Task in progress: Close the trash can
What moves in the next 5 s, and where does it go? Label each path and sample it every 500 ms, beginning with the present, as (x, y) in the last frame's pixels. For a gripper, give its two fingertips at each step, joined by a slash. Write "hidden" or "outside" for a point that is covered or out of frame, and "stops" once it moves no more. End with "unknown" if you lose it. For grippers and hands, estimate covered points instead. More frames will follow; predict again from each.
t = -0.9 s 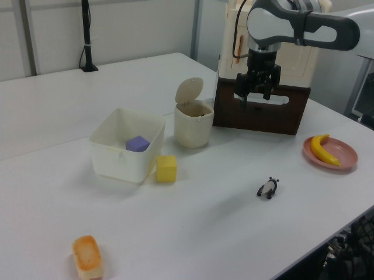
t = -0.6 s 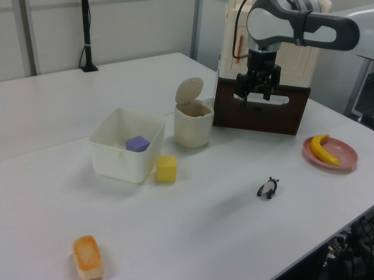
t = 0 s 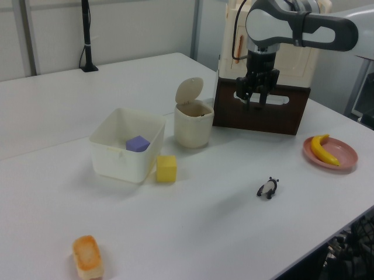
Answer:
cream trash can lid: (189, 90) (189, 90) (189, 90) (189, 90) (189, 90) (189, 90) (192, 96) (193, 105) stops
gripper: (262, 103)/(246, 109) (253, 108)/(253, 108) (238, 103)/(237, 103) (210, 79)/(210, 79) (198, 63)/(198, 64) (189, 73)/(189, 73) (195, 90)/(194, 90) (201, 109)/(200, 109) (205, 109)/(205, 110) (232, 103)/(232, 103) (244, 104)/(241, 105)

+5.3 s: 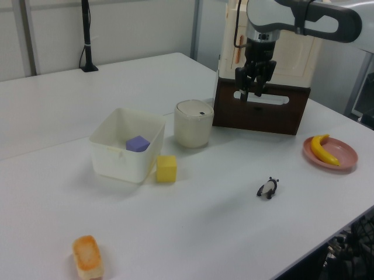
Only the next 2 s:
gripper: (256, 96)/(244, 100) (263, 91)/(242, 98) (263, 91)/(242, 98) (264, 91)/(243, 98) (267, 91)/(246, 97)

